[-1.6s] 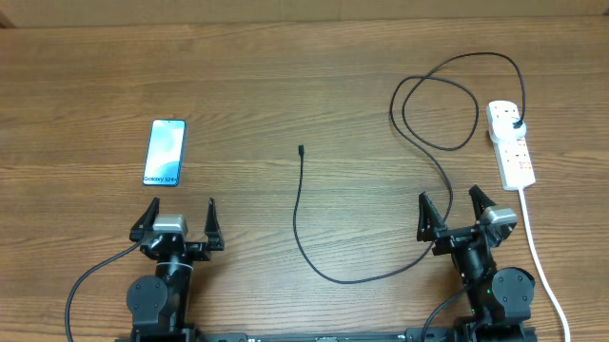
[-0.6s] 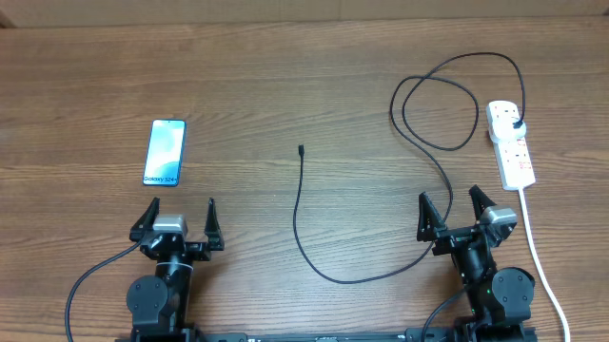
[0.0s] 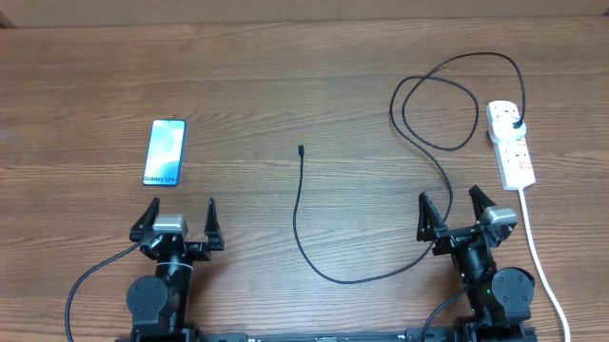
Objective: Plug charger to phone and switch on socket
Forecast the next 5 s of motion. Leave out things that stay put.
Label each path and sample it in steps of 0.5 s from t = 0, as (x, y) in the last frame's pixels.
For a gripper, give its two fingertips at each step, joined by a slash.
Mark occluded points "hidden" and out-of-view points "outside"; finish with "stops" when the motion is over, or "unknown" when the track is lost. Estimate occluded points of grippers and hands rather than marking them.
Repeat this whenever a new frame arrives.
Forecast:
robot's left gripper: (159, 200)/(211, 201) (160, 200)/(211, 201) (150, 197)/(205, 197) (138, 155)/(198, 161) (147, 118)/(202, 126) (142, 128)/(193, 136) (139, 144)/(183, 147) (143, 148)/(184, 152) (146, 158)/(186, 162) (149, 151)/(185, 155) (151, 149)/(184, 152)

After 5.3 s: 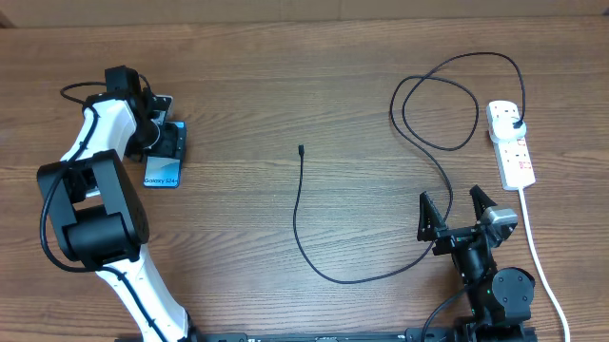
blue-screen smartphone: (165, 154) (165, 156) (166, 156) (167, 153) (169, 149) (170, 146) (196, 130) (251, 126) (266, 129) (280, 130) (293, 125)
robot's left gripper: (152, 153)/(185, 155) (151, 159)/(188, 158) (153, 159)/(184, 158) (154, 159)/(185, 157) (157, 163)/(187, 159) (159, 150)/(188, 144) (183, 134)/(211, 127) (239, 129)/(265, 124) (254, 138)/(278, 120) (274, 137)/(292, 111) (287, 134)/(300, 103)

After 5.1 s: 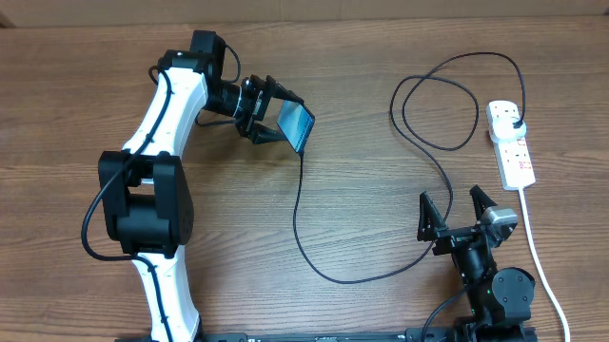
blue-screen smartphone: (295, 124) (298, 122) (300, 119) (303, 115) (304, 113) (295, 119) (285, 127) (275, 134) stops
robot's left gripper: (289, 134)/(301, 102) (293, 132)/(303, 99) (294, 132)/(304, 98) (298, 129)/(305, 94) (299, 129)/(306, 93) (298, 130)/(305, 94) (277, 142)/(293, 112) (264, 147)/(284, 121) stops
robot's right gripper: (425, 195)/(472, 188) (425, 195)/(472, 188) (425, 195)/(472, 188) (425, 195)/(472, 188) (425, 195)/(472, 188) (425, 195)/(472, 188) (425, 195)/(472, 188) (423, 196)/(469, 188) (406, 205)/(446, 191) (385, 201)/(415, 187) (347, 175)/(363, 168)

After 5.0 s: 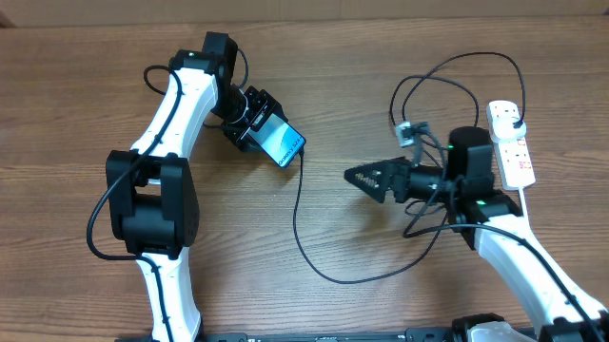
blue-screen smartphone: (273, 136) (274, 135) (276, 135) (279, 137) (293, 142) (305, 147) (310, 150) (316, 153) (323, 148) (332, 138) (354, 107)
robot's left gripper: (264, 147)/(284, 121) (266, 147)/(286, 121) (268, 146)/(287, 121) (271, 147)/(290, 121) (285, 154)/(305, 128) (306, 163)/(327, 137) (309, 165)/(329, 139) (309, 165)/(329, 139) (309, 164)/(330, 138) (308, 163)/(336, 128) (326, 90)/(345, 67)
robot's right gripper: (347, 175)/(363, 168) (329, 166)/(350, 172) (313, 168)/(336, 178) (312, 163)/(334, 174) (314, 158)/(332, 168) (320, 158)/(337, 169) (322, 160)/(335, 169) (324, 159)/(330, 163) (326, 159)/(326, 159) (323, 154)/(323, 154) (364, 120)/(364, 120)

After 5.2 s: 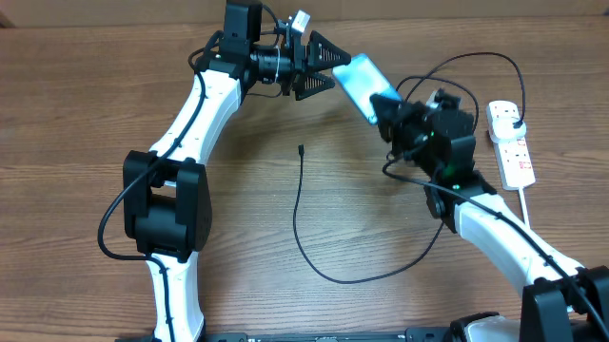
blue-screen smartphone: (367, 88) (356, 67) (355, 63) (353, 62) (346, 61) (316, 58) (274, 69) (258, 101) (243, 112) (233, 109) (234, 110)
robot's left gripper: (334, 81)/(349, 57) (342, 72)/(351, 43) (346, 64)/(351, 44) (354, 58)/(355, 54) (353, 52)/(353, 52) (319, 56)/(319, 55) (269, 70)/(269, 70) (268, 111)/(268, 110) (236, 104)/(236, 104) (237, 105)/(237, 105) (241, 105)/(241, 105)
robot's right gripper: (374, 96)/(374, 96) (363, 71)/(363, 71) (356, 77)/(356, 77) (356, 74)/(356, 74) (358, 58)/(354, 86) (342, 85)/(352, 121) (332, 147)/(360, 171) (339, 180)/(368, 191) (335, 155)/(362, 160) (305, 151)/(324, 153) (300, 152)/(312, 153)

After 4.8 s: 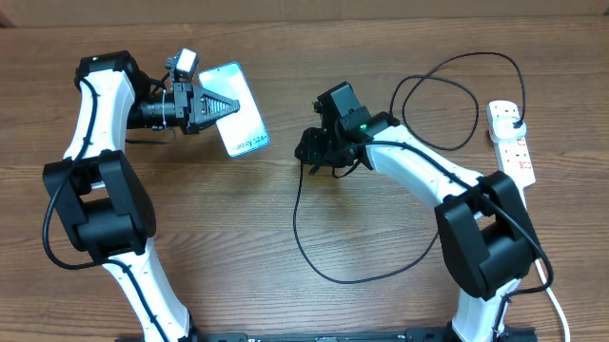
blue-screen smartphone: (233, 109) (236, 110) (236, 110) (236, 110) (236, 110) (236, 110) (236, 110) (243, 111) (252, 112) (264, 112) (278, 114)
robot's left gripper: (239, 105)/(239, 105) (241, 105)/(241, 105) (241, 105)/(241, 105) (241, 105)/(241, 105) (241, 106)/(241, 105) (241, 105)/(241, 105) (241, 105)/(241, 105) (248, 107)/(248, 107) (257, 109)/(257, 109) (262, 103)/(262, 103) (280, 108)/(280, 108)
robot's right gripper: (299, 153)/(315, 154) (299, 157)/(310, 157) (301, 158)/(311, 158) (299, 157)/(307, 157) (311, 162)/(311, 162) (317, 155)/(317, 155) (310, 151)/(310, 151) (318, 143)/(318, 143) (333, 155)/(333, 154) (311, 180)/(311, 180) (304, 180)/(304, 180)

